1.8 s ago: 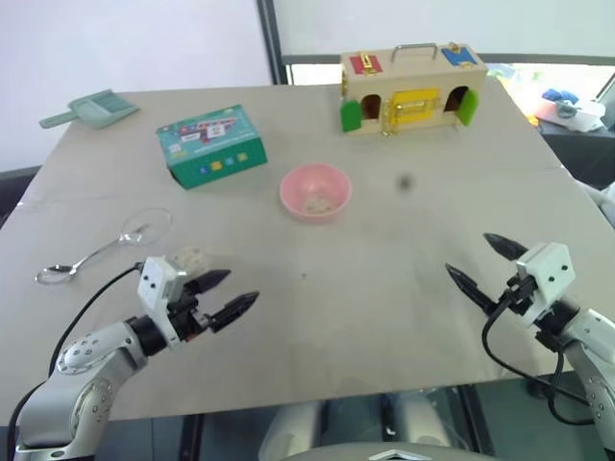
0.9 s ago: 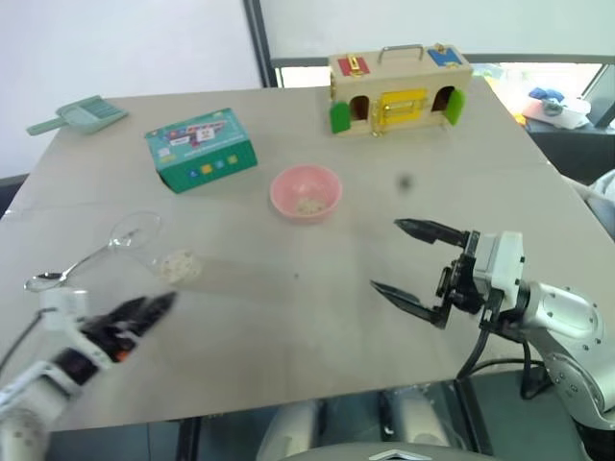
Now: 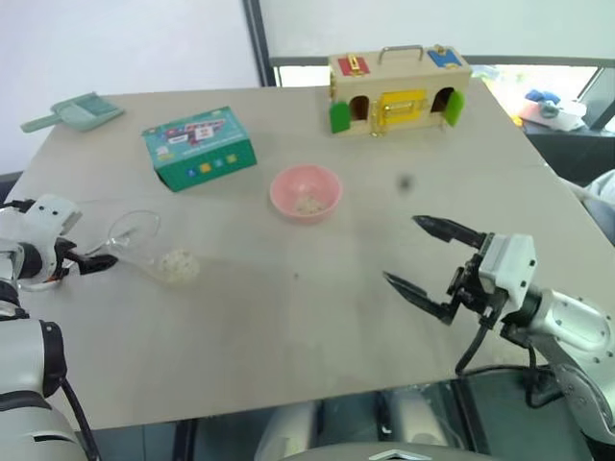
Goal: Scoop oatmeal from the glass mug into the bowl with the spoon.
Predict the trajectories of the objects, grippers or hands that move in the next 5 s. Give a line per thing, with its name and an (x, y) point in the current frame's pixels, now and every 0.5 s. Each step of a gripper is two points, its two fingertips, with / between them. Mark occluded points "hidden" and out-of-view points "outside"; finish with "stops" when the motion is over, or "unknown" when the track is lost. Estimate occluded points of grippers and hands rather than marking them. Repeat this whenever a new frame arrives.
metal spoon: (76, 260) (85, 275) (33, 200) (229, 27) (329, 52) (343, 57) (361, 87) (365, 100) (365, 107) (368, 113) (341, 85)
clear glass mug: (153, 248) (150, 249) (159, 240) (142, 253) (125, 260) (124, 260) (119, 265) (122, 263) (129, 260) (136, 256) (187, 197)
pink plastic bowl: (306, 193) (300, 194) (311, 191) (295, 190) (284, 191) (284, 190) (278, 193) (280, 193) (284, 193) stops
left gripper: (77, 245)/(118, 259) (98, 259)/(104, 261) (28, 181)/(34, 183) (235, 0)/(243, 0) (335, 39)/(341, 47) (300, 39)/(324, 75) outside outside outside (110, 239)/(132, 244) (165, 166)/(171, 168)
right gripper: (411, 217)/(382, 272) (417, 213)/(384, 268) (406, 192)/(374, 238) (349, 25)/(297, 37) (336, 0)/(329, 0) (359, 2)/(352, 6) (387, 35)/(381, 40) (391, 52)/(385, 56) (388, 62)/(382, 67) (389, 70)/(383, 74) (360, 33)/(353, 37)

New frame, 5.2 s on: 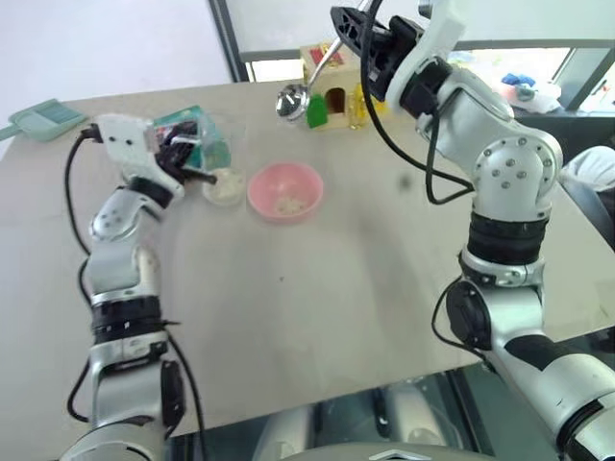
metal spoon: (322, 65) (328, 60) (332, 76) (331, 84) (328, 86) (326, 89) (293, 89) (253, 88) (248, 108) (272, 99) (284, 98)
clear glass mug: (218, 159) (204, 183) (178, 230) (176, 227) (175, 226) (174, 226) (199, 195) (232, 156) (245, 133) (251, 132) (245, 142)
pink plastic bowl: (285, 192) (272, 193) (283, 191) stops
left gripper: (192, 122)/(198, 125) (178, 150)/(184, 153) (144, 211)/(152, 211) (127, 232)/(160, 232) (125, 233)/(154, 233) (124, 234)/(147, 233) (155, 190)/(165, 191) (188, 135)/(196, 138) (200, 99)/(208, 102) (204, 88)/(211, 91) (204, 99)/(211, 103)
right gripper: (338, 7)/(331, 11) (343, 4)/(336, 8) (346, 23)/(339, 27) (345, 32)/(338, 36) (343, 35)/(336, 39) (340, 38)/(333, 42) (304, 31)/(297, 35) (258, 22)/(250, 27) (240, 78)/(234, 83) (283, 59)/(276, 64) (305, 55)/(300, 60)

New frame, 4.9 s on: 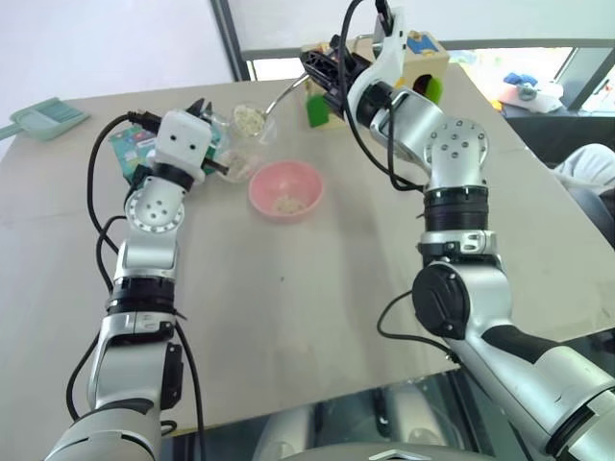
metal spoon: (283, 95) (286, 111) (288, 111) (291, 105) (295, 110) (302, 142) (279, 154) (255, 165) (222, 194) (208, 218) (208, 223)
clear glass mug: (245, 141) (246, 146) (251, 152) (241, 150) (216, 155) (192, 170) (210, 172) (228, 174) (212, 198) (198, 218) (198, 222)
pink plastic bowl: (286, 192) (281, 193) (278, 191) (276, 191) (279, 192) (281, 193) (286, 192) (291, 191) (299, 190) (308, 189) (311, 188)
left gripper: (204, 98)/(210, 102) (207, 104)/(214, 108) (211, 112)/(218, 116) (200, 111)/(208, 115) (171, 117)/(180, 120) (146, 135)/(155, 138) (167, 139)/(175, 143) (187, 143)/(195, 147) (171, 181)/(180, 184) (149, 212)/(171, 214) (145, 225)/(177, 228)
right gripper: (306, 52)/(300, 57) (305, 66)/(299, 71) (301, 68)/(295, 73) (315, 64)/(308, 68) (320, 70)/(315, 75) (313, 107)/(307, 113) (290, 111)/(279, 119) (267, 115)/(251, 125) (304, 160)/(289, 186) (357, 202)/(346, 240) (375, 213)/(363, 252)

